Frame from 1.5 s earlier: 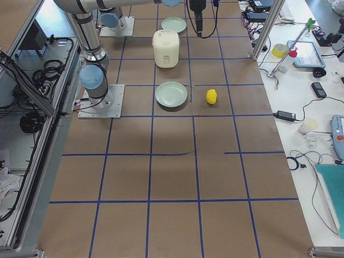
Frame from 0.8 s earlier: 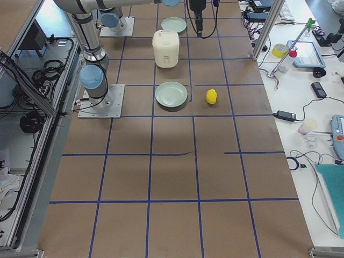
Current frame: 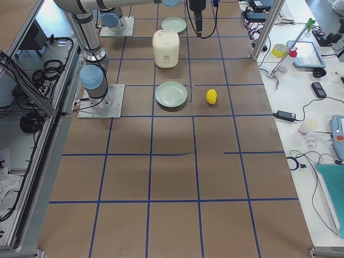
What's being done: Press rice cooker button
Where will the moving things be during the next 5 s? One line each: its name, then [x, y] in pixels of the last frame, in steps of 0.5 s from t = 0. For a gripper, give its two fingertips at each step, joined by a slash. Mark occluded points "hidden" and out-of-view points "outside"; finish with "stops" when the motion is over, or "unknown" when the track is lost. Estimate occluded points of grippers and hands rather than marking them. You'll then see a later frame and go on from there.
black robot gripper: [198, 37]/[200, 37] [192, 36]/[194, 36] [186, 35]/[188, 35] [177, 37]/[179, 37] [167, 39]/[168, 39] [166, 41]/[168, 41] [165, 43]/[167, 43] [165, 44]/[167, 44] [165, 44]/[167, 44] [170, 41]/[171, 41] [180, 38]/[182, 38]

